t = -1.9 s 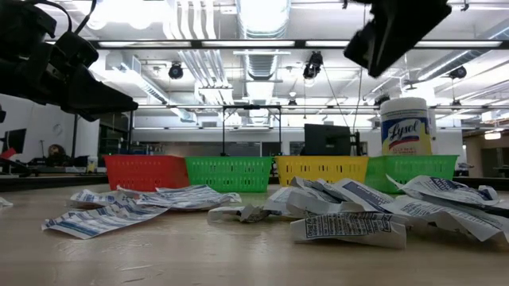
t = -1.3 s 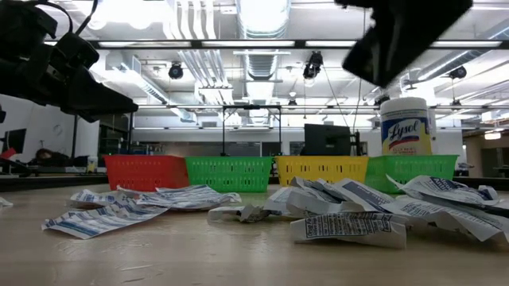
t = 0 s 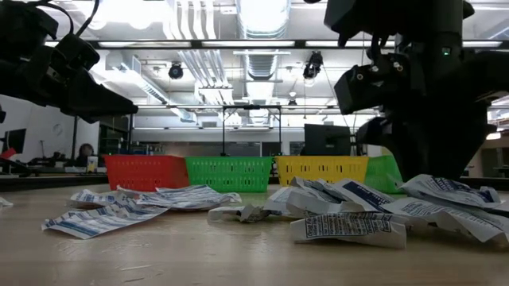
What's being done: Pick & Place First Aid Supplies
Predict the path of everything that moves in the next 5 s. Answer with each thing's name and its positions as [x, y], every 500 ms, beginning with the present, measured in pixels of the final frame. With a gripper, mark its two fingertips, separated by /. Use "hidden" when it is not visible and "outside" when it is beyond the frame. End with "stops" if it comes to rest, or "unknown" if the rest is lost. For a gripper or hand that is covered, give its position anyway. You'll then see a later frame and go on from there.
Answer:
small white sachet: hidden hidden hidden hidden [430, 188] [432, 175] [427, 141] [407, 119] [399, 113] [404, 109] [406, 121]
robot's right gripper: [427, 214]/[415, 213] [419, 202]/[411, 199] [419, 198]/[412, 196] [425, 203]/[419, 201] [426, 201]/[425, 201] [426, 176]/[426, 176] [439, 129]/[439, 129] [398, 114]/[398, 114] [383, 97]/[383, 97] [402, 110]/[402, 110] [408, 123]/[408, 123]

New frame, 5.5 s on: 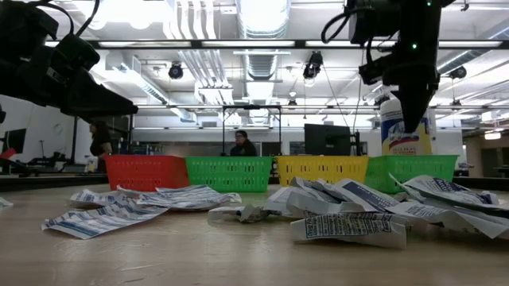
small white sachet: [408, 133] [409, 162] hidden hidden hidden hidden hidden hidden hidden hidden hidden
robot's right gripper: [410, 134]/[410, 134] [411, 160]/[411, 160] [412, 162]/[412, 162] [407, 161]/[407, 160] [386, 122]/[386, 122] [393, 83]/[389, 87] [404, 109]/[395, 112] [410, 171]/[392, 169] [394, 172]/[377, 170] [397, 179]/[382, 177] [396, 186]/[381, 184]

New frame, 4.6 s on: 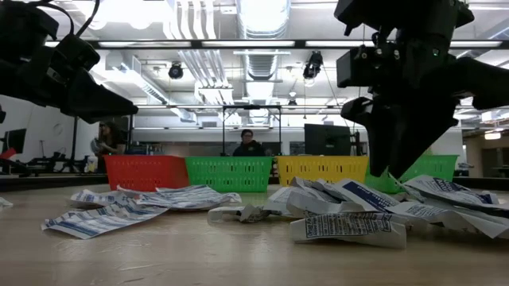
small white sachet: hidden hidden hidden hidden [406, 196] [369, 152] [386, 119] [410, 136] [402, 155] hidden hidden
robot's right gripper: [390, 177]/[376, 175] [397, 190]/[383, 187] [399, 201]/[387, 198] [396, 201]/[390, 199] [393, 200]/[393, 200] [355, 149]/[355, 148] [378, 102]/[378, 102] [406, 130]/[406, 130] [390, 150]/[390, 150] [392, 162]/[392, 162] [393, 164]/[393, 162]

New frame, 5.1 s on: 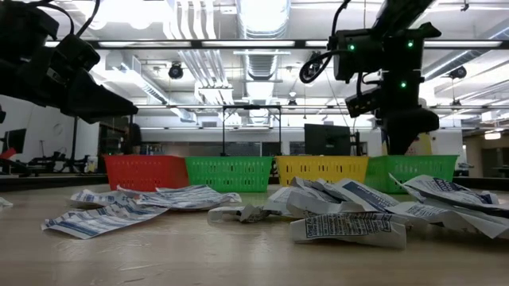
white packet with blue print: [451, 192] [451, 192] [451, 192] [451, 192] [451, 192] [451, 192] [451, 192] [457, 189] [463, 182] [466, 177] [471, 186]
large white gauze packet: [452, 218] [452, 218] [452, 218] [452, 218] [452, 218] [452, 218] [452, 218] [461, 225] [466, 230] stops
white packet with navy band: [368, 199] [368, 199] [368, 199] [368, 199] [368, 199] [368, 199] [368, 199] [378, 198] [385, 200] [385, 202] [384, 204]
robot's right gripper: [394, 163]/[393, 161] [381, 127]/[379, 126] [382, 102]/[382, 103] [380, 114]/[379, 114] [407, 152]/[388, 157] [401, 151]/[374, 157] [405, 175]/[380, 177] [413, 207]/[388, 207] [403, 206]/[394, 206] [399, 209]/[399, 209] [369, 165]/[369, 165]

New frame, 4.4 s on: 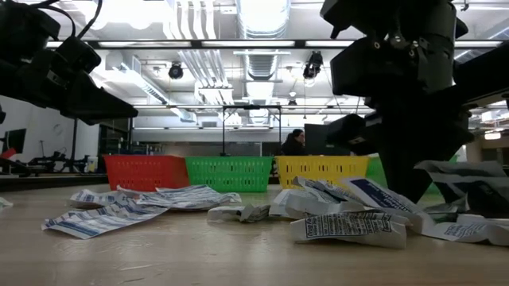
small white sachet: hidden hidden hidden hidden hidden hidden [394, 198] [377, 172] [395, 139] [384, 137] [386, 138]
white packet with blue print: [464, 176] [470, 184] [475, 193] [478, 199] stops
robot's right gripper: [401, 207]/[400, 207] [373, 178]/[373, 178] [367, 134]/[367, 134] [392, 141]/[386, 142] [413, 195]/[388, 191] [413, 214]/[390, 209] [385, 203]/[383, 203] [376, 172]/[376, 172] [416, 134]/[416, 134] [402, 132]/[402, 132] [386, 137]/[386, 137]

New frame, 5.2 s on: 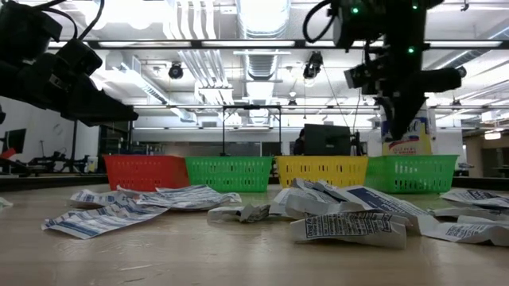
small white sachet: [393, 141] [402, 155] hidden hidden hidden hidden hidden hidden hidden hidden hidden
robot's right gripper: [397, 140]/[397, 140] [413, 159]/[413, 159] [399, 158]/[399, 158] [398, 152]/[395, 150] [394, 123]/[391, 124] [430, 95]/[429, 95] [449, 87]/[449, 87] [451, 100]/[450, 100] [479, 161]/[456, 164] [485, 197]/[458, 195] [480, 211]/[466, 209]

